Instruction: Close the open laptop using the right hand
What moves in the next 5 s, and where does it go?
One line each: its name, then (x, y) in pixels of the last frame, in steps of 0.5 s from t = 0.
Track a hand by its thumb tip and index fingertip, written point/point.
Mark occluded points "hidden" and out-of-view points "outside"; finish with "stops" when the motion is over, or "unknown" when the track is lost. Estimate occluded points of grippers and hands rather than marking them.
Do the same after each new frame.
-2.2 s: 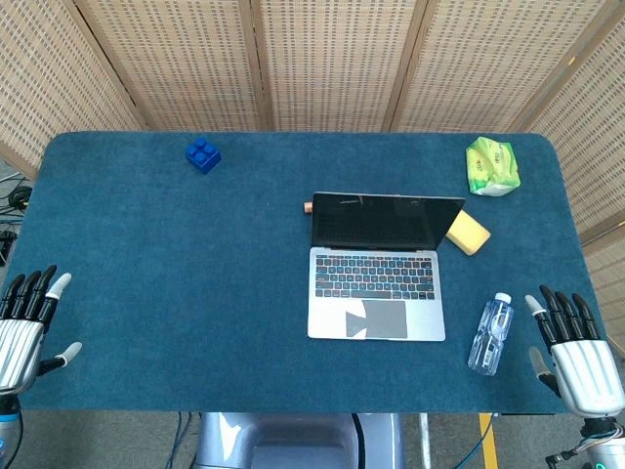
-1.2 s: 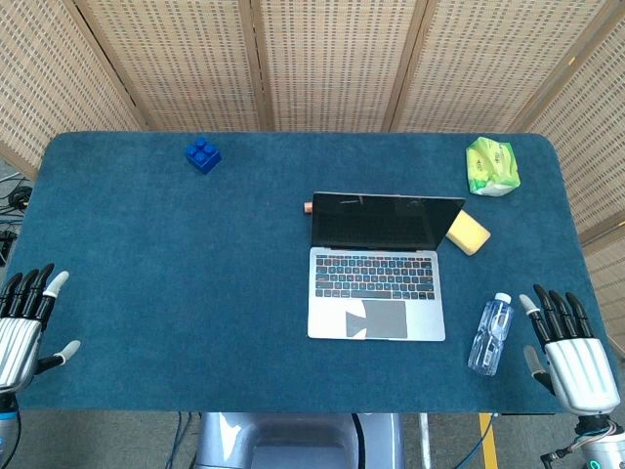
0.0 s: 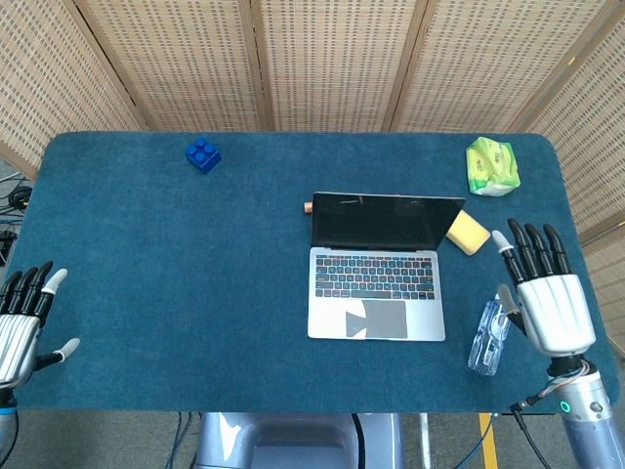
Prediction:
left robot hand: (77, 341)/(65, 271) (78, 340)/(66, 270) (81, 339)/(70, 270) (85, 341)/(75, 272) (89, 343)/(81, 274) (93, 345)/(87, 276) (95, 346)/(92, 278) (96, 346)/(94, 278) (98, 347)/(96, 279) stops
right robot hand: (503, 287)/(494, 233) (454, 256)/(437, 208) (414, 229)/(392, 191) (414, 217)/(396, 179) (418, 218)/(401, 182) (416, 217)/(398, 182) (414, 215)/(396, 181) (414, 216)/(397, 185) (415, 221)/(397, 193) (417, 228)/(400, 201) (422, 238)/(406, 211)

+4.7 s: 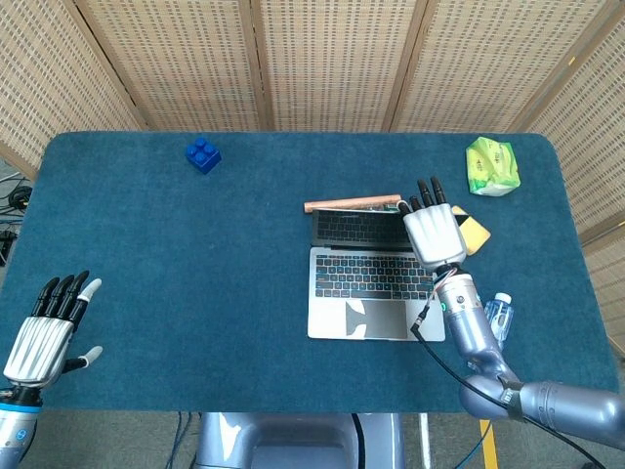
silver laptop: (380, 275) (380, 280) (379, 285) (378, 292) stops
left robot hand: (101, 349)/(100, 280) (101, 349)/(100, 281) (103, 351)/(104, 283) (106, 353)/(108, 285) (108, 354)/(111, 287) (110, 355)/(114, 288) stops
right robot hand: (418, 232)/(401, 204) (425, 243)/(409, 215) (431, 254)/(416, 226) (436, 266)/(421, 240) (439, 276)/(424, 250) (442, 288)/(428, 264) (444, 300)/(430, 278) (442, 311)/(428, 289) (439, 320)/(426, 299) (436, 329)/(423, 309) (433, 334)/(419, 314)

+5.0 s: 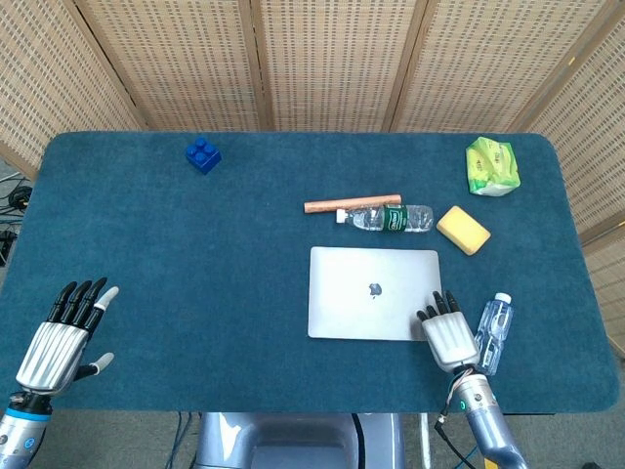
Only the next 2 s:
left robot hand: (111, 355)/(117, 288) (111, 355)/(117, 288) (111, 355)/(117, 288) (107, 333)/(106, 263) (98, 299)/(94, 227)
right robot hand: (433, 334)/(419, 314) (453, 316)/(438, 284) (481, 328)/(476, 263) (504, 355)/(503, 290) (501, 361)/(498, 295)

